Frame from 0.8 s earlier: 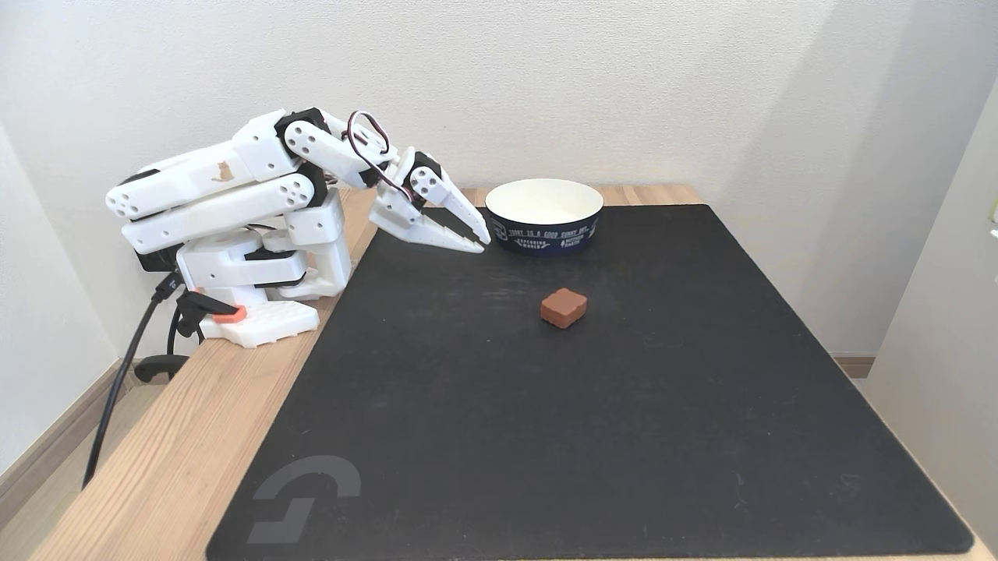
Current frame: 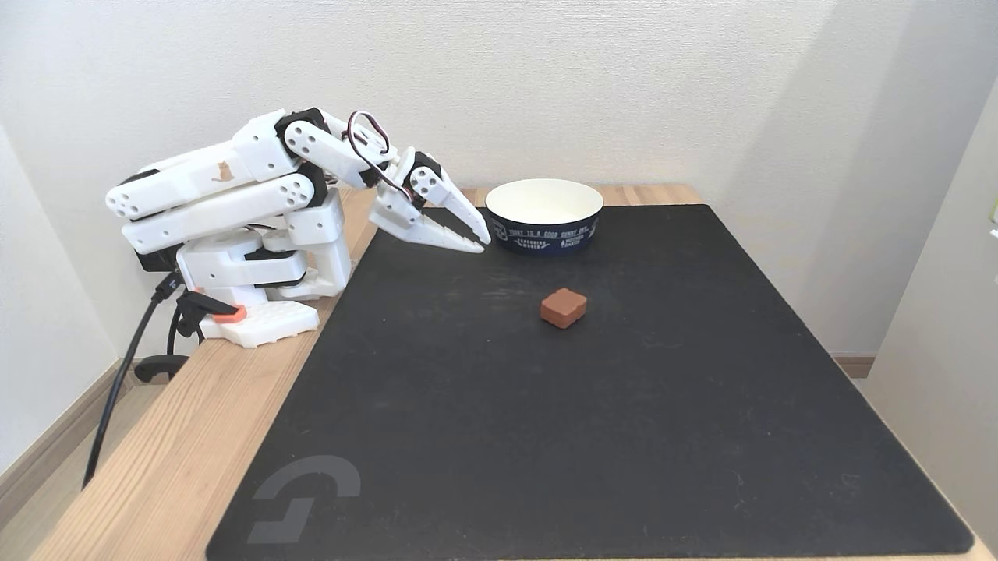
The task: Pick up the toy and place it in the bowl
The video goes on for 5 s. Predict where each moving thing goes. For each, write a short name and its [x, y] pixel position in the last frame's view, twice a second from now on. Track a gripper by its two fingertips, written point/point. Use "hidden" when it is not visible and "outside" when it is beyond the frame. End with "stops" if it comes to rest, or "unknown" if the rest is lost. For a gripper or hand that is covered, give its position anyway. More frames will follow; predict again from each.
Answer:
small brown block: [563, 309] [563, 309] [563, 309] [563, 309] [563, 309] [563, 309] [563, 309] [563, 309] [579, 278] [571, 215] [549, 196]
white robot gripper: [483, 249]/[490, 242] [484, 243]/[504, 217] [484, 236]/[517, 193] [496, 241]/[544, 197] [540, 285]/[604, 294] [542, 292]/[605, 308] [533, 305]/[594, 329] [538, 305]/[599, 327] [558, 280]/[606, 291] [556, 223]/[591, 217] [529, 183]/[569, 143]

